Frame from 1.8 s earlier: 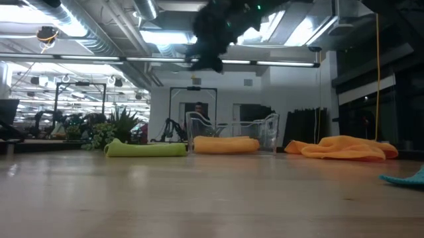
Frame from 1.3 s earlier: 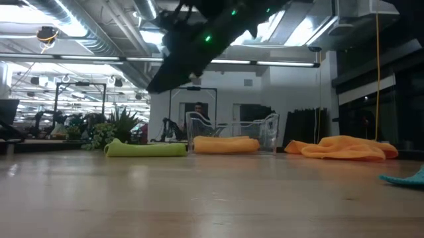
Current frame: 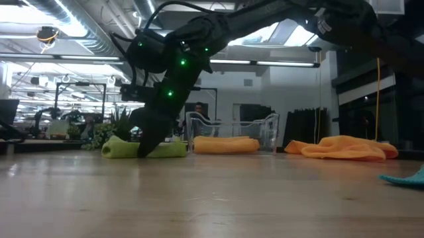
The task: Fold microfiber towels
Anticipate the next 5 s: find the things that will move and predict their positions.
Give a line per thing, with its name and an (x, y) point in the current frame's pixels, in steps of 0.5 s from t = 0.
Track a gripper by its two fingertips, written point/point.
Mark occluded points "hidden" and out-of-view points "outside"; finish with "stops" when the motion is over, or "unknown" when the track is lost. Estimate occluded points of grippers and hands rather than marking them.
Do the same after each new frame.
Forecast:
green rolled towel: (144, 149) (150, 140) (170, 100) (195, 75) (214, 89) (225, 120) (229, 117) (229, 125) (227, 125) (232, 128) (231, 132)
robot's right gripper: (146, 170)/(147, 169) (150, 134)/(150, 133) (167, 94)/(167, 94) (197, 57)/(197, 57) (218, 77)/(219, 77) (223, 111)/(223, 111) (226, 108)/(227, 108) (227, 116)/(227, 115) (224, 118)/(225, 118) (228, 119)/(229, 119) (225, 119)/(226, 118)

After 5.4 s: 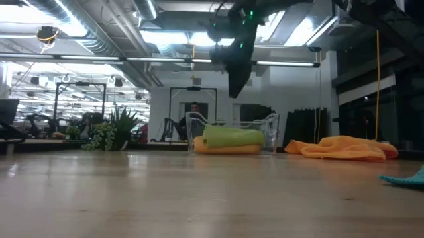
robot's left gripper: outside outside outside outside outside outside outside outside (113, 14)/(109, 5) (170, 32)/(179, 27) (174, 35)/(183, 33)
robot's right gripper: (230, 97)/(234, 99) (219, 98)/(229, 101) (220, 135)/(234, 136) (216, 126)/(230, 127) (209, 140)/(223, 140) (205, 112)/(218, 113) (238, 88)/(246, 90) (272, 87)/(268, 92) (367, 82)/(356, 88) (382, 87)/(370, 99) (317, 120)/(322, 121)

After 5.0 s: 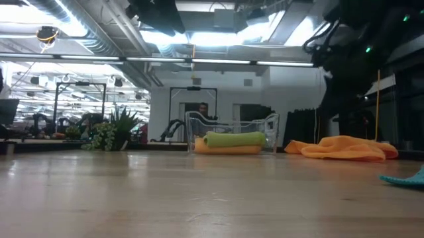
orange microfiber towel: (342, 149) (342, 149) (342, 149) (341, 149) (341, 149) (339, 149) (333, 153) (331, 154) (301, 155) (291, 171) (284, 166)
teal microfiber towel: (408, 178) (408, 178) (408, 178) (408, 178) (408, 178) (408, 178) (408, 178) (408, 178) (408, 178) (412, 173) (407, 159)
robot's right gripper: (317, 120)/(322, 121) (318, 154)/(328, 152) (315, 159)/(326, 154) (302, 149)/(315, 148) (305, 159)/(318, 156) (301, 166)/(310, 166) (332, 126)/(323, 145) (293, 137)/(296, 142) (303, 164)/(315, 164) (291, 166)/(282, 171) (255, 164)/(249, 162)

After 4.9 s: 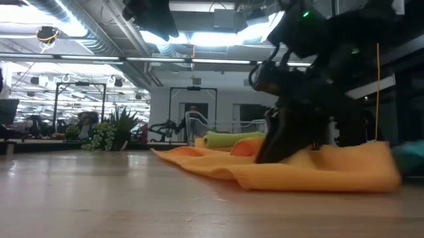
orange microfiber towel: (288, 166) (265, 165) (265, 165) (231, 164) (177, 162) (153, 161) (154, 160) (155, 159) stops
teal microfiber towel: (409, 159) (399, 161) (399, 161) (398, 166) stops
robot's left gripper: (169, 40)/(176, 38) (168, 40)/(176, 38) (168, 40)/(176, 38) (164, 51)/(171, 49) (163, 57)/(170, 55) (162, 58)/(168, 54) (139, 54)/(136, 36) (77, 70)/(58, 39) (23, 149)/outside (28, 182)/outside (23, 183)/(10, 188)
robot's right gripper: (264, 166)/(258, 165) (237, 140)/(232, 147) (242, 138)/(254, 141) (217, 177)/(232, 176) (182, 197)/(174, 193) (198, 133)/(197, 138) (307, 57)/(296, 66) (343, 59)/(329, 69) (359, 92)/(344, 97) (346, 98)/(333, 103) (311, 145)/(301, 142)

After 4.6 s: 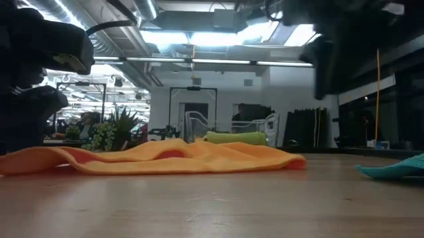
orange microfiber towel: (155, 159) (158, 158) (160, 158) (160, 153) (202, 81) (227, 73) (252, 66) (244, 56) (236, 47) (199, 53) (206, 73)
robot's left gripper: (27, 182)/outside (21, 184)/(13, 186) (19, 185)/(19, 185) (32, 146)/(32, 146) outside outside outside outside outside outside outside
robot's right gripper: (332, 94)/(319, 100) (305, 155)/(297, 150) (294, 172)/(288, 163) (293, 154)/(293, 153) (289, 38)/(289, 38) outside outside outside outside outside outside

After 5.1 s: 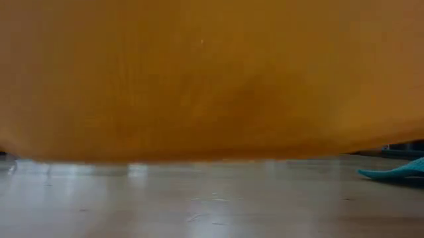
orange microfiber towel: (212, 76) (159, 116) (153, 131) (171, 102) (212, 119) (172, 144) (152, 161) (169, 171) stops
robot's left gripper: outside outside (69, 51)/(69, 51) outside outside (61, 55)/(61, 55) (63, 90)/(63, 93) (67, 88)/(68, 95) (57, 78)/(56, 83) (74, 87)/(78, 86) (85, 95)/(89, 95)
robot's right gripper: outside outside (238, 80)/(237, 80) outside outside (244, 64)/(244, 64) (231, 105)/(231, 103) (284, 106)/(279, 104) (318, 89)/(315, 91) (275, 106)/(275, 111) (228, 106)/(229, 106)

